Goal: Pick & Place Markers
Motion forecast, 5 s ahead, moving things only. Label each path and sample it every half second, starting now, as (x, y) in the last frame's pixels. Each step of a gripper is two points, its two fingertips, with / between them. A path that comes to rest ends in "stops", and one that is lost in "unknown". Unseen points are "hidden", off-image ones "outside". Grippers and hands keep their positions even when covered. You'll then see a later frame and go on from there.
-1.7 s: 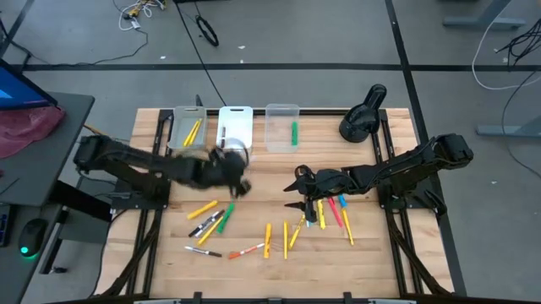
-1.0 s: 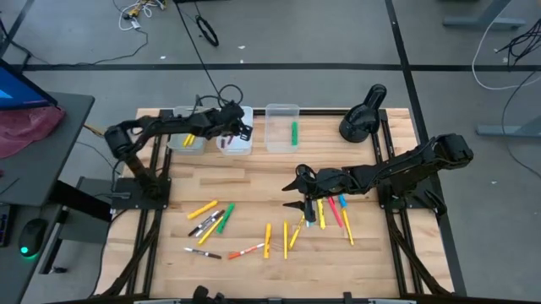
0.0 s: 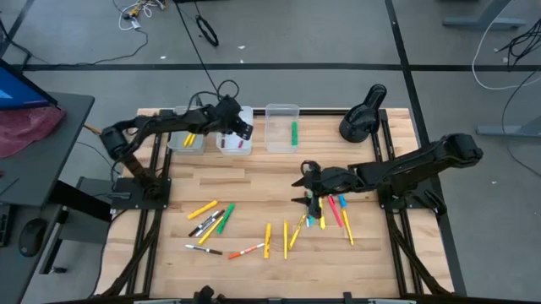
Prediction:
blue marker: (341, 197) (341, 197) (337, 192) (326, 180) (303, 156) (278, 124) (280, 130) (284, 134) stops
robot's left gripper: (241, 126)/(248, 129) (250, 147)/(256, 154) (256, 161)/(261, 169) (256, 160)/(261, 167) (256, 160)/(261, 167) (256, 160)/(261, 168) (256, 161)/(261, 169) (256, 161)/(261, 169) (257, 161)/(262, 169) (258, 163)/(263, 171) (259, 166)/(264, 175)
robot's right gripper: (292, 199)/(293, 185) (320, 197)/(323, 185) (334, 190)/(343, 183) (335, 185)/(338, 183) (293, 145)/(295, 144) (274, 119)/(276, 118) (275, 125)/(278, 124) (281, 132)/(285, 131) (277, 123)/(285, 118) (282, 179)/(284, 169) (322, 219)/(325, 210)

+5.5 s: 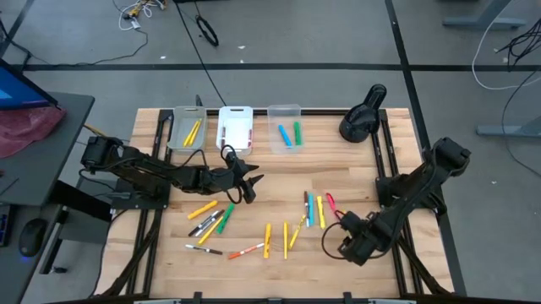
thin yellow marker: (347, 226) (349, 224) (345, 212) (313, 196) (291, 191) (287, 192) (285, 190) (284, 187) (280, 181) (258, 150) (224, 119)
robot's left gripper: (259, 167)/(264, 175) (259, 167)/(264, 175) (260, 169)/(264, 177) (271, 176)/(273, 185) (288, 180)/(287, 196) (288, 185)/(286, 198) (286, 187)/(282, 202) (287, 185)/(284, 197) (286, 188)/(286, 191) (256, 136)/(257, 138) (225, 118)/(227, 119)
robot's right gripper: (347, 243)/(356, 235) (353, 233)/(356, 230) (356, 219)/(356, 218) (311, 199)/(311, 199) (285, 193)/(285, 193) (285, 195)/(285, 194) (288, 196)/(288, 195) (286, 192)/(287, 192) (286, 195)/(287, 192) (288, 194)/(291, 186) (287, 190)/(291, 182)

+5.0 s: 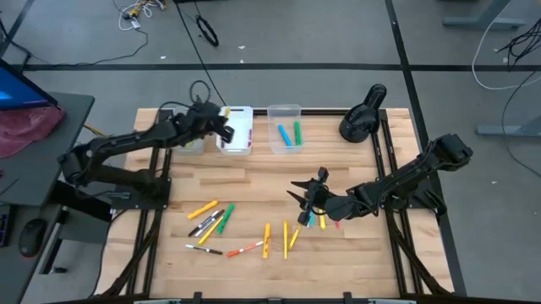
thin yellow marker: (224, 119) (191, 132) stops
robot's left gripper: (225, 118)/(227, 119) (189, 119)/(190, 120) (190, 128)/(193, 129) (189, 130)/(195, 133) (192, 125)/(201, 129) (219, 154)/(225, 161) (233, 185)/(238, 193) (248, 223)/(248, 236) (250, 232)/(249, 247) (246, 232)/(245, 241) (247, 230)/(247, 231)

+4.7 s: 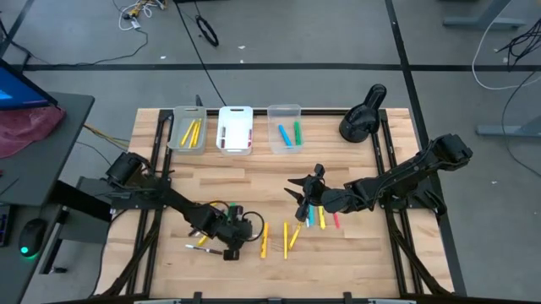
robot's left gripper: (245, 233)/(245, 236) (251, 218)/(251, 220) (247, 148)/(248, 150) (238, 121)/(239, 122) (235, 126)/(237, 127) (234, 127)/(241, 130) (244, 119)/(250, 124) (255, 170)/(258, 181) (236, 214)/(239, 224) (226, 204)/(233, 214) (234, 205)/(237, 209)

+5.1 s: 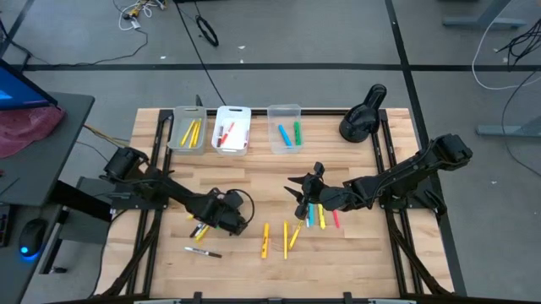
green marker: hidden (266, 199) (287, 186) (289, 185) (290, 186) (287, 156) (282, 133) (281, 131) (277, 134) stops
robot's left gripper: (236, 205)/(239, 208) (270, 193)/(272, 196) (296, 176)/(296, 180) (296, 178)/(296, 182) (295, 177)/(296, 185) (264, 162)/(270, 174) (255, 165)/(261, 176) (255, 165)/(261, 175) (255, 165)/(261, 175) (253, 167)/(259, 178) (244, 198)/(248, 211)
robot's right gripper: (284, 187)/(288, 179) (289, 197)/(292, 189) (291, 194)/(294, 182) (280, 195)/(281, 184) (281, 191)/(281, 188) (287, 162)/(288, 160) (278, 135)/(279, 134) (281, 141)/(283, 139) (281, 140)/(286, 136) (273, 143)/(275, 139) (277, 190)/(278, 187)

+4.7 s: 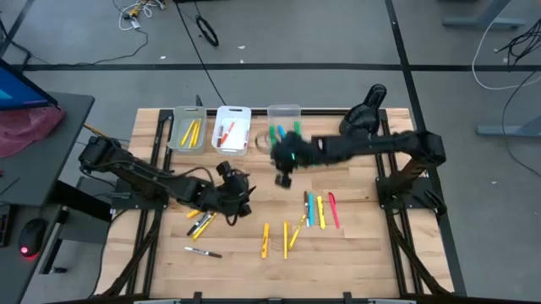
thin yellow marker: (205, 225) (205, 225) (205, 225) (205, 225) (205, 225) (205, 225) (205, 225) (205, 225) (207, 226) (213, 224) (220, 221)
robot's left gripper: (250, 175)/(255, 187) (230, 221)/(233, 234) (191, 233)/(199, 241) (187, 239)/(196, 245) (194, 236)/(200, 239) (198, 239)/(203, 243) (190, 237)/(196, 241) (193, 235)/(198, 238) (196, 236)/(200, 238) (204, 234)/(205, 236) (212, 230)/(212, 230)
robot's right gripper: (272, 164)/(273, 160) (279, 207)/(279, 205) (275, 204)/(275, 201) stops

